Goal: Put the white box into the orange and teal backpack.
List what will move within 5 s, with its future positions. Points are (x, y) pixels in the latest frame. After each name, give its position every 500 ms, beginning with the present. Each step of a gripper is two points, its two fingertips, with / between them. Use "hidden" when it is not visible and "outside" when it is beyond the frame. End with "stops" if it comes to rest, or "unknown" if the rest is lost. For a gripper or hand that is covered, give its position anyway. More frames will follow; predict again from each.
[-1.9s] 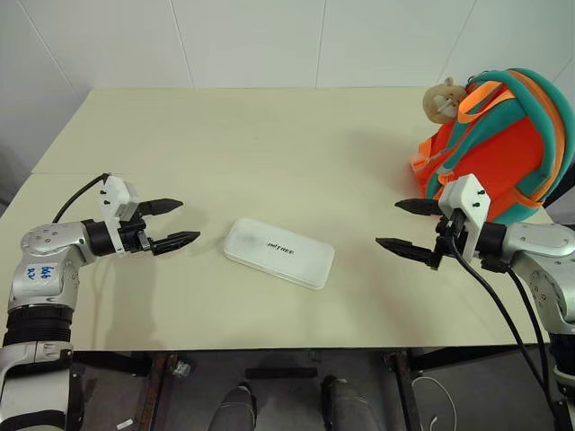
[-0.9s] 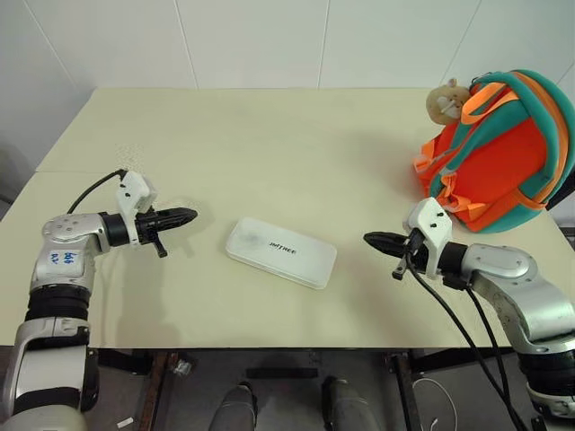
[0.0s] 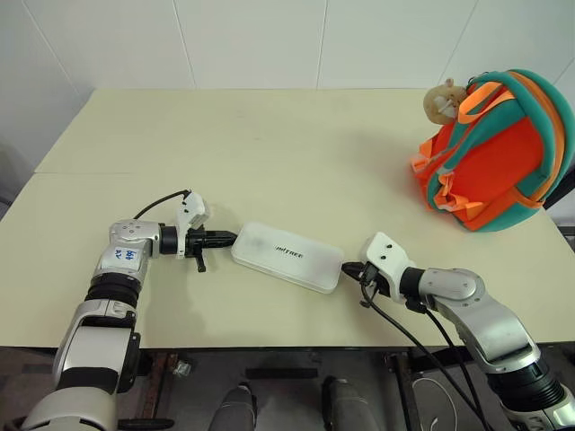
white box: (287, 258) (293, 263) (300, 270) (305, 275) (305, 275) (305, 275) (305, 275) (305, 275) (311, 274) (312, 273) (315, 272)
left gripper: (237, 236)/(237, 240) (237, 255)/(237, 258) (242, 267)/(242, 270) (246, 275)/(246, 278) (239, 256)/(239, 259) (236, 225)/(242, 223) (234, 245)/(244, 233) (239, 269)/(249, 251) (258, 272)/(267, 251) (270, 271)/(281, 251) (278, 270)/(286, 260)
right gripper: (341, 265)/(341, 268) (347, 259)/(347, 262) (355, 261)/(355, 264) (359, 265)/(359, 268) (376, 259)/(375, 262) (391, 235)/(377, 263) (394, 228)/(377, 262) (390, 227)/(372, 261) (381, 229)/(367, 261) stops

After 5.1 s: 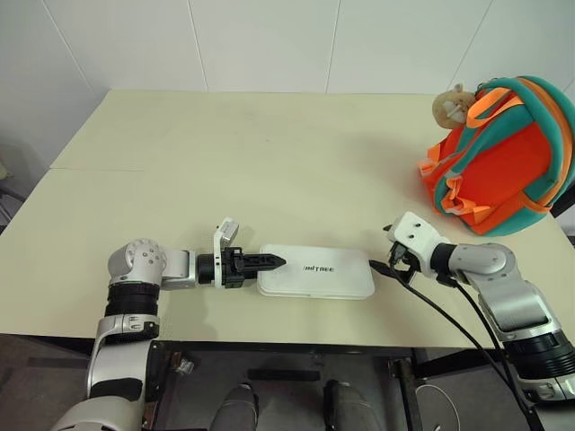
white box: (316, 272) (311, 244) (311, 222) (296, 209) (256, 179) (216, 154) (217, 154) (213, 153) (208, 153) (204, 153) (211, 172)
orange and teal backpack: (503, 156) (501, 154) (497, 150) (488, 146) (448, 148) (368, 175) (359, 196) (357, 214) (357, 211) stops
beige plush hamster zipper charm: (454, 109) (451, 106) (445, 102) (433, 101) (377, 116) (284, 164) (264, 211) (259, 223) (266, 224) (273, 224) (274, 227)
left gripper: (279, 269)/(287, 262) (274, 244)/(279, 235) (271, 225)/(276, 217) (259, 214)/(264, 206) (225, 185)/(227, 178) (191, 160)/(191, 153) (191, 159)/(191, 152) (184, 159)/(185, 153) (172, 159)/(172, 157) (159, 160)/(159, 160) (165, 162)/(167, 174)
right gripper: (383, 229)/(368, 261) (428, 185)/(403, 190) (460, 147)/(438, 150) (444, 123)/(429, 126) (388, 120)/(383, 122) (325, 170)/(321, 174) (322, 216)/(318, 220) (329, 250)/(327, 252) (333, 243)/(330, 246) (336, 237)/(334, 239) (339, 234)/(336, 237)

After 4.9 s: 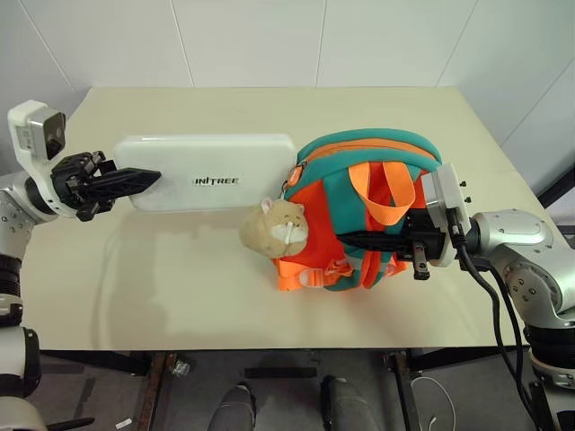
white box: (207, 172) (226, 171) (246, 191) (287, 193) hidden hidden hidden hidden hidden hidden hidden
orange and teal backpack: (358, 207) (358, 206) (358, 209) (357, 208) (355, 206) (353, 205) (353, 205) (353, 205) (351, 206) (348, 212) (341, 214)
beige plush hamster zipper charm: (274, 228) (275, 221) (264, 236) (266, 228) (266, 225) (271, 224) (280, 224) (288, 218) (279, 208) (249, 186) (231, 216)
left gripper: (160, 165)/(162, 174) (184, 149)/(186, 173) (210, 168)/(211, 196) (256, 174)/(255, 197) (299, 182)/(295, 203) (301, 190)/(297, 219) (273, 204)/(273, 247) (270, 210)/(270, 252) (265, 206)/(265, 222) (238, 186)/(237, 196) (223, 214)/(222, 223)
right gripper: (339, 234)/(336, 237) (338, 233)/(335, 235) (336, 237)/(333, 240) (333, 235)/(330, 238) (330, 232)/(328, 235) (329, 230)/(327, 233) (328, 230)/(326, 233) (327, 231)/(324, 233) (326, 238)/(324, 240) (322, 247)/(319, 249) (321, 249)/(318, 251)

